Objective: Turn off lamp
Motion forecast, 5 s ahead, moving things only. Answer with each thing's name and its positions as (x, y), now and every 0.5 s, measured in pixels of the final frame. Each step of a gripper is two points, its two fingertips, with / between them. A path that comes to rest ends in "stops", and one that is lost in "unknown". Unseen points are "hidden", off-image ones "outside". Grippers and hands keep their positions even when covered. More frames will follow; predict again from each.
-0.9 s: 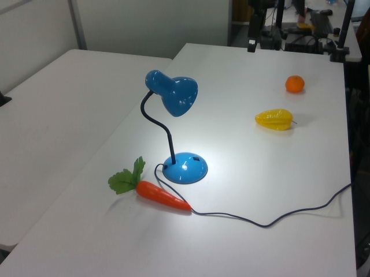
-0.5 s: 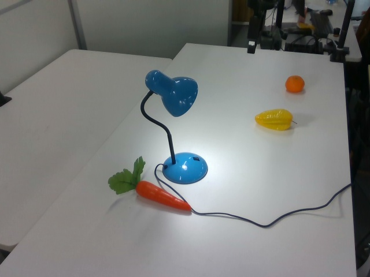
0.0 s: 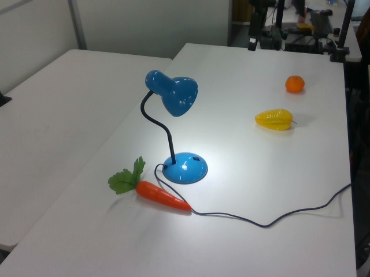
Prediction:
gripper: (257, 42)/(252, 50) (258, 42)/(252, 50) (257, 44)/(254, 49) (255, 52)/(255, 52) (256, 65)/(256, 65) (252, 78)/(252, 78) (230, 105)/(230, 105) (217, 131)/(217, 131) (207, 144)/(207, 144) (200, 157)/(200, 157) (195, 155)/(195, 156)

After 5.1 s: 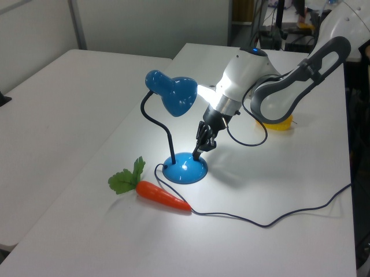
gripper: (195, 156)/(195, 156) (196, 158)/(196, 158) (196, 159)/(196, 159) (196, 159)/(196, 159) (196, 159)/(196, 159) (200, 159)/(200, 159) (214, 160)/(214, 160) (240, 127)/(242, 131) (266, 74)/(269, 84) (272, 40)/(269, 48) (257, 36)/(253, 44)

